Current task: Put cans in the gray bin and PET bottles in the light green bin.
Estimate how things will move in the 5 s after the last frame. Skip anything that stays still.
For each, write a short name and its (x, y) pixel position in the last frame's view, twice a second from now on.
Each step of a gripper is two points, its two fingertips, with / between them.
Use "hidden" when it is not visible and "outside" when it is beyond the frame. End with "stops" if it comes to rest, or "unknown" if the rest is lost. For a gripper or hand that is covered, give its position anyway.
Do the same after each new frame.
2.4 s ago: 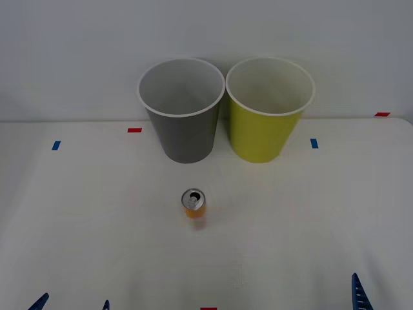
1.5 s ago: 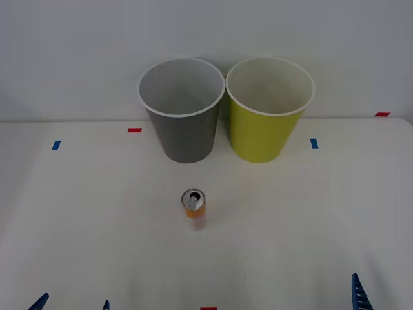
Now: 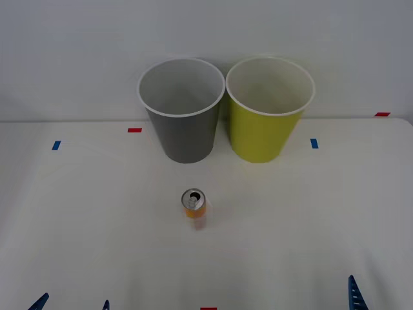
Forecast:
orange and white can: (196, 209) (196, 209) (196, 209) (196, 209) (196, 209) (196, 209) (196, 209) (196, 209) (198, 209) (201, 207) (200, 192)
robot's right gripper: (353, 279)/(412, 278) (309, 278)/(361, 265) (264, 262)/(308, 240) (229, 241)/(269, 217) (204, 226)/(242, 202) (187, 219)/(223, 192) (175, 217)/(210, 189) (168, 212)/(202, 185) (181, 203)/(193, 194) (189, 199)/(190, 198) (189, 182)/(190, 181)

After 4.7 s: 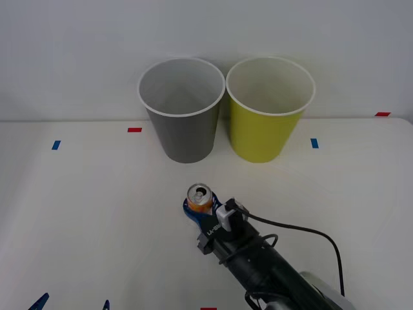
orange and white can: (201, 206) (200, 185) (190, 151) (176, 103) (171, 61) (167, 27) (171, 29) (172, 31) hidden hidden hidden
robot's right gripper: (190, 195)/(191, 194) (188, 173)/(189, 173) (177, 144)/(179, 143) (161, 84)/(163, 83) (156, 38)/(158, 37) (151, 8)/(153, 8) (154, 6)/(156, 6) (160, 14)/(162, 14) (137, 14)/(173, 3) (148, 19)/(190, 6) (208, 72)/(248, 57)

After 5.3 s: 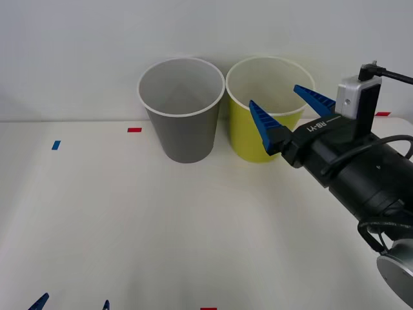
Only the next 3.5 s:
robot's right gripper: (252, 102)/(292, 88) (277, 125)/(321, 117) (301, 155)/(346, 150) (335, 220)/(383, 218) (362, 257)/outside (370, 278)/outside stops

